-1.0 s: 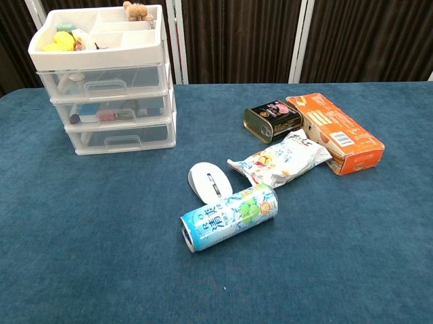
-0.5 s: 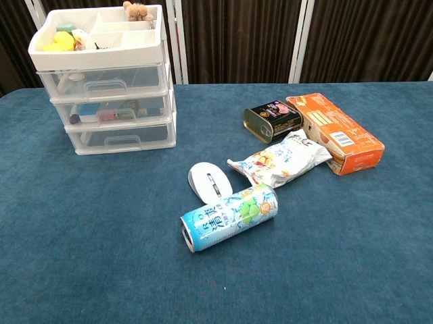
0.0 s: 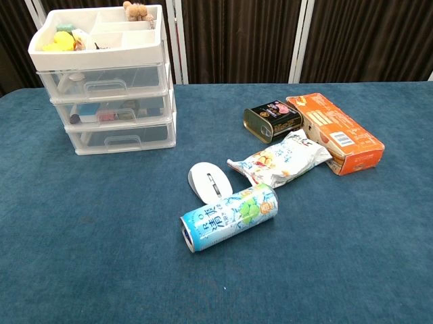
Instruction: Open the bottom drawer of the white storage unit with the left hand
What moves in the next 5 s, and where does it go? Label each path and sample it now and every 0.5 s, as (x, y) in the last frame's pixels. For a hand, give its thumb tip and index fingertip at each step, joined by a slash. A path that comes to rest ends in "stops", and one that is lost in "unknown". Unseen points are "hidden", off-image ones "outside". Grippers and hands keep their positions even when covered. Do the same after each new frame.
clear plastic drawer: (123, 127) (123, 127) (123, 127) (123, 127) (123, 127) (123, 127) (125, 127) (129, 131) (132, 137) stops
left robot hand: outside (20, 131)/(3, 157) (94, 146)/(90, 165) (124, 147)/(126, 162) (134, 145)/(139, 159) (138, 144)/(143, 156) (143, 146)/(147, 155) (150, 152)/(151, 162) (154, 159)/(150, 172) (154, 164)/(143, 180) (136, 128)/(124, 146)

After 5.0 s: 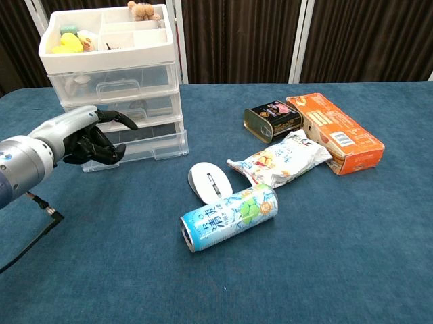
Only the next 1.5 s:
clear plastic drawer: (132, 137) (132, 137) (139, 147) (141, 153)
left robot hand: (136, 128)/(124, 146) (115, 146)/(105, 160) (122, 160)/(113, 179) (124, 164)/(113, 187)

